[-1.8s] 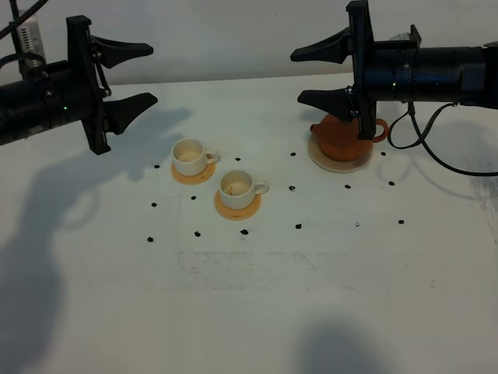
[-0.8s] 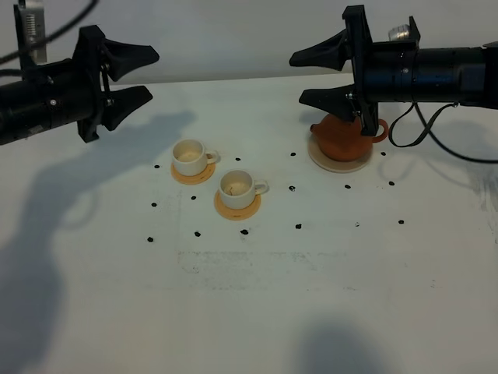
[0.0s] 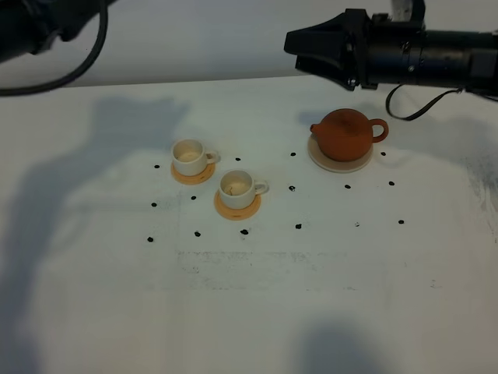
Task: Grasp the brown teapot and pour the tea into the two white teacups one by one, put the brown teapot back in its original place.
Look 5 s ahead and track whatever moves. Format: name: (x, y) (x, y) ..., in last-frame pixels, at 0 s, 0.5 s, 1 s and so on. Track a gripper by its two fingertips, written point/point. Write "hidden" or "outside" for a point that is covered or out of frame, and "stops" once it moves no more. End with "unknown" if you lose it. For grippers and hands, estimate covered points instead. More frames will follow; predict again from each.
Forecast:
right gripper: (285, 46)/(296, 65) (313, 55)/(318, 67) (334, 64)/(336, 72) (347, 73)/(350, 81) (355, 76)/(358, 84) (344, 74)/(348, 82) (332, 68)/(337, 77) (335, 62)/(339, 73) (340, 58)/(345, 70) (340, 65)/(346, 76) (353, 60)/(360, 68)

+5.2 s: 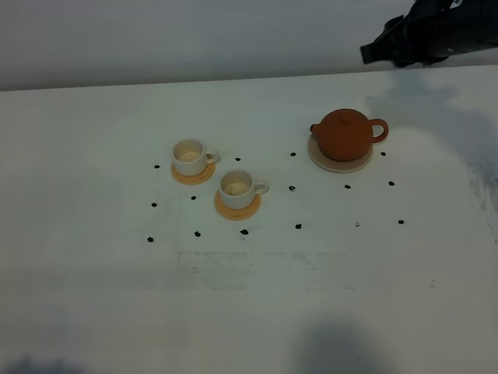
right gripper: (362, 53)/(369, 61) (367, 67)/(381, 69) (360, 73)/(379, 76) (356, 79)/(378, 85) (356, 84)/(380, 95) (355, 93)/(378, 106) (355, 102)/(380, 115) (357, 107)/(382, 120) (358, 109)/(384, 124) (356, 106)/(382, 123) (360, 109)/(387, 126)

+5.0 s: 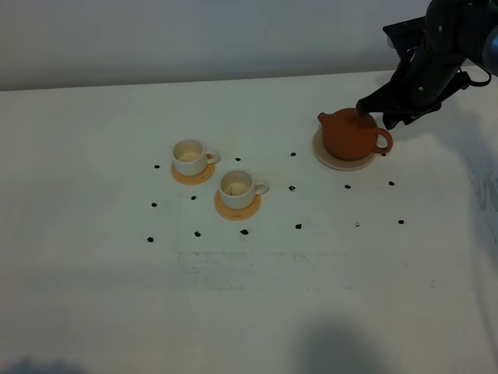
right gripper: (360, 109)/(387, 126) (362, 113)/(390, 129) (361, 119)/(388, 136) (357, 121)/(385, 139) (359, 123)/(387, 142) (360, 129)/(386, 149) (354, 129)/(378, 151) (351, 128)/(375, 151) (351, 113)/(377, 138) (346, 106)/(373, 133) (333, 113)/(362, 139)

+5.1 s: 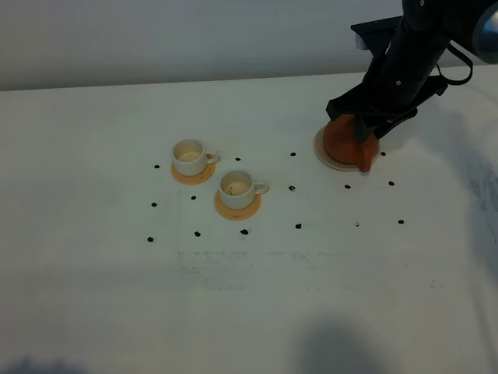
right gripper: (331, 114)/(360, 140) (332, 91)/(360, 116) (339, 79)/(365, 96) (340, 106)/(365, 121) (335, 133)/(362, 148) (335, 142)/(362, 155) (334, 138)/(361, 151) (334, 142)/(361, 155) (335, 145)/(360, 156) (345, 148)/(362, 155) (353, 151)/(364, 155)

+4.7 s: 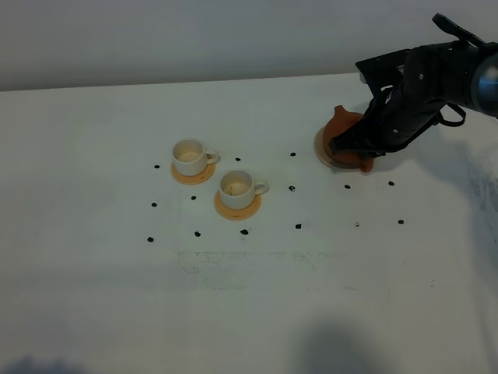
brown teapot: (351, 138) (351, 137) (351, 122) (322, 119) (282, 130) (269, 127) (276, 139) (278, 151) (280, 158) (276, 165) (272, 165)
right gripper: (350, 150)/(363, 155) (354, 151)/(364, 154) (357, 138)/(367, 141) (333, 137)/(344, 139) (300, 151)/(310, 150) (292, 149)/(301, 148) (300, 160)/(308, 157) (303, 170)/(311, 167) (306, 175)/(313, 171) (305, 178)/(310, 174) (303, 175)/(307, 171)

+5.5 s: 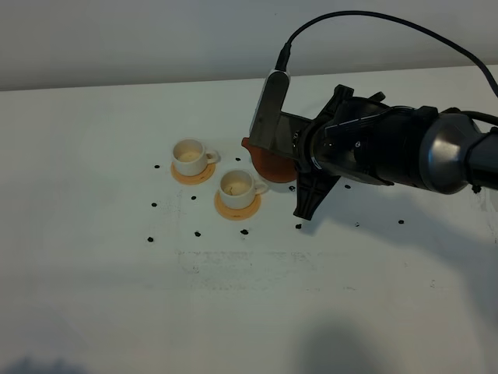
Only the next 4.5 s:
brown teapot: (277, 153) (272, 160) (265, 152) (269, 151) (266, 149) (268, 150) (269, 151) (271, 153) (273, 151) (275, 150)
right gripper: (307, 164)/(311, 158) (305, 167)/(307, 161) (300, 156)/(301, 150) (303, 154)/(304, 148) (301, 150)/(300, 143) (302, 150)/(301, 144) (303, 150)/(302, 144) (304, 150)/(303, 144) (307, 148)/(305, 142) (308, 148)/(306, 141)

